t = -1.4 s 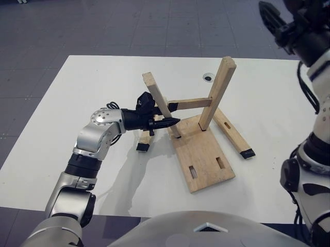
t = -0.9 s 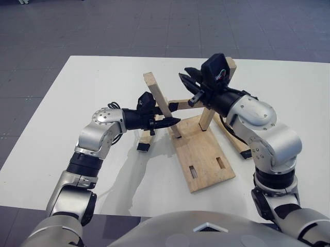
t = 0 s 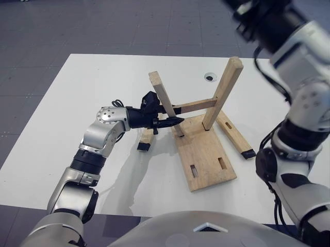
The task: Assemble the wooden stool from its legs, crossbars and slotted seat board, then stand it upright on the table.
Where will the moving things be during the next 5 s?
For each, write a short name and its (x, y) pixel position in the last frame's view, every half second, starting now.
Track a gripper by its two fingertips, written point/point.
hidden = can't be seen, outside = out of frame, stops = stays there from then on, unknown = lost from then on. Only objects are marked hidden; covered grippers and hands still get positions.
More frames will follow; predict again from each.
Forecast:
slotted wooden seat board: (202, 151) (201, 150) (200, 149) (199, 147) (197, 139) (197, 139) (197, 139) (197, 139) stops
wooden stool leg: (167, 103) (166, 102) (166, 101) (166, 98) (164, 90) (164, 90) (164, 90) (164, 91) (161, 92) stops
wooden stool leg: (223, 93) (223, 92) (223, 91) (222, 88) (218, 81) (218, 81) (217, 82) (216, 82) (213, 82) (210, 82) (213, 81)
short wooden crossbar: (194, 106) (194, 105) (194, 104) (193, 102) (191, 94) (191, 94) (191, 94) (189, 94) (187, 96) (184, 95) (187, 93)
left gripper: (176, 108)/(185, 119) (176, 107)/(184, 119) (175, 106)/(184, 118) (174, 106)/(182, 120) (171, 109)/(177, 126) (151, 84)/(158, 109) (134, 11)/(154, 14) outside (155, 23)/(200, 30) outside (86, 63)/(120, 63)
right gripper: outside outside outside (235, 88)/(240, 84) (225, 99)/(230, 93) (198, 134)/(202, 115) (193, 153)/(195, 134) (192, 155)/(193, 136) (191, 156)/(193, 137) (186, 155)/(190, 136) (222, 134)/(226, 113)

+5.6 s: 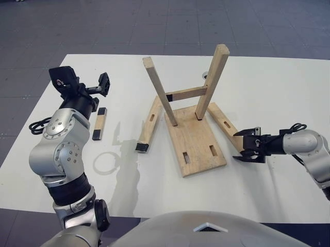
short wooden crossbar: (100, 123) (100, 123) (100, 123) (101, 123) hidden hidden hidden hidden hidden hidden (254, 89)
left gripper: (72, 74)/(106, 73) (80, 94)/(107, 93) (88, 114)/(108, 113) (97, 121)/(112, 119) (113, 75)/(129, 74) (130, 28)/(147, 28) (143, 0)/(161, 0) (153, 0)/(171, 0) (163, 0)/(181, 0) (128, 0)/(167, 0) outside
right gripper: (233, 157)/(233, 135) (226, 140)/(231, 116) (220, 122)/(229, 96) (216, 109)/(227, 81) outside outside outside outside outside outside (246, 81)/(255, 78)

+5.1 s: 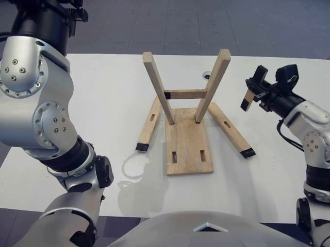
short wooden crossbar: (254, 89) (236, 109) (234, 108) (241, 105) (242, 103) (244, 103) stops
wooden stool leg: (231, 130) (231, 129) (231, 127) (235, 122) (235, 121) (237, 121) stops
right gripper: (246, 81)/(255, 78) (230, 102)/(238, 100) (228, 100)/(237, 98) (237, 98)/(245, 96) (237, 95)/(246, 94) (238, 99)/(247, 98) (236, 110)/(249, 107) (243, 81)/(263, 76) (245, 61)/(267, 56) (239, 55)/(258, 52) (235, 65)/(253, 61)

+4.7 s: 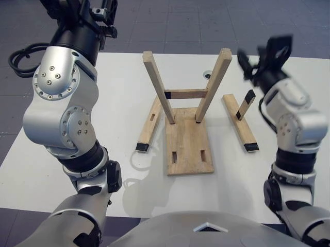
short wooden crossbar: (245, 105) (246, 105) (246, 105) (253, 105) (263, 113) (265, 115) (261, 111) hidden hidden hidden hidden
wooden stool leg: (240, 122) (239, 120) (239, 120) (240, 121) (244, 119) (245, 117) (242, 115) (311, 8) hidden hidden (190, 5)
left gripper: (71, 0)/(115, 0) (72, 0)/(116, 0) (66, 0)/(113, 0) (63, 0)/(111, 0) (68, 0)/(115, 0) (68, 0)/(115, 0) (64, 0)/(112, 0) outside outside outside outside
right gripper: (239, 50)/(258, 47) (233, 74)/(250, 71) (239, 75)/(261, 69) (232, 120)/(259, 112) (231, 136)/(259, 129) (237, 133)/(258, 127) (242, 130)/(254, 127) (303, 29)/(327, 27) outside (200, 6)/(224, 1) (181, 15)/(204, 4)

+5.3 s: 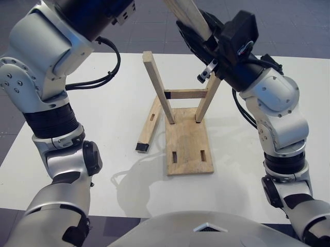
slotted wooden seat board: (189, 140) (189, 140) (189, 140) (189, 140) (189, 140) (188, 140) (188, 137) (189, 138) (190, 138) (190, 138) (189, 134)
wooden stool leg: (159, 87) (159, 87) (159, 87) (159, 87) (159, 87) (157, 87) (162, 83) (166, 83) (169, 82) (170, 82) (166, 80)
wooden stool leg: (213, 85) (213, 85) (213, 85) (213, 85) (213, 85) (211, 84) (215, 83) (219, 85) (222, 86) (222, 85) (217, 80)
short wooden crossbar: (186, 94) (186, 94) (186, 94) (186, 94) (186, 94) (184, 94) (188, 92) (191, 92) (195, 92) (195, 92) (190, 88)
short wooden crossbar: hidden hidden hidden (207, 92) (197, 133) (192, 137) (194, 143) (194, 145) (195, 145) (195, 145) (195, 139)
wooden stool leg: (185, 8) (192, 9) (169, 41) (146, 72) (158, 127) (156, 132) (159, 137) (158, 138) (158, 137) (158, 137) (160, 133)
left gripper: outside outside outside (176, 84)/(184, 103) (178, 125)/(181, 140) (174, 130)/(176, 145) (178, 134)/(178, 150) (178, 135)/(177, 151) (178, 135)/(178, 151) (179, 134)/(178, 151) (179, 130)/(179, 146)
right gripper: (176, 21)/(199, 9) (176, 22)/(206, 10) (207, 28)/(241, 9) (238, 34)/(275, 7) (245, 42)/(280, 16) (244, 42)/(280, 16) (244, 41)/(280, 14) (238, 30)/(272, 8) (212, 32)/(234, 16) (239, 115)/(246, 97) (232, 166)/(233, 147)

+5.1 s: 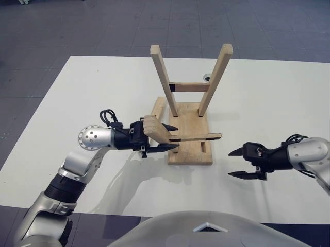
slotted wooden seat board: (189, 133) (190, 131) (191, 130) (191, 128) (191, 128) (191, 128) (191, 129) (193, 126) stops
wooden stool leg: (216, 79) (215, 77) (217, 77) (218, 75) (218, 75) (218, 75) (217, 75) (218, 71) stops
short wooden crossbar: (189, 87) (189, 85) (191, 84) (192, 82) (192, 82) (192, 82) (192, 83) (191, 80) stops
short wooden crossbar: (195, 137) (196, 135) (197, 133) (198, 132) (198, 132) (198, 132) (199, 131) (203, 129) stops
wooden stool leg: (160, 132) (161, 130) (163, 128) (164, 127) (164, 127) (164, 127) (166, 126) (170, 126) stops
wooden stool leg: (151, 123) (151, 123) (151, 123) (151, 123) (151, 123) (151, 123) (154, 123) (89, 37) (141, 19) (206, 19) (206, 26)
left gripper: (178, 129)/(179, 145) (179, 127)/(181, 143) (181, 125)/(182, 141) (167, 128)/(171, 147) (146, 112)/(157, 133) (138, 129)/(153, 136) (143, 134)/(154, 138) (79, 62)/(95, 64) (128, 31)/(145, 42) (190, 18)/(206, 38) (189, 32)/(204, 49)
right gripper: (228, 173)/(228, 155) (206, 164)/(209, 146) (200, 160)/(204, 143) (200, 158)/(203, 142) (200, 158)/(204, 142) (201, 158)/(205, 142) (209, 157)/(215, 143) (266, 71)/(278, 61) (248, 27)/(260, 22) (219, 0)/(229, 0) (219, 0)/(227, 0)

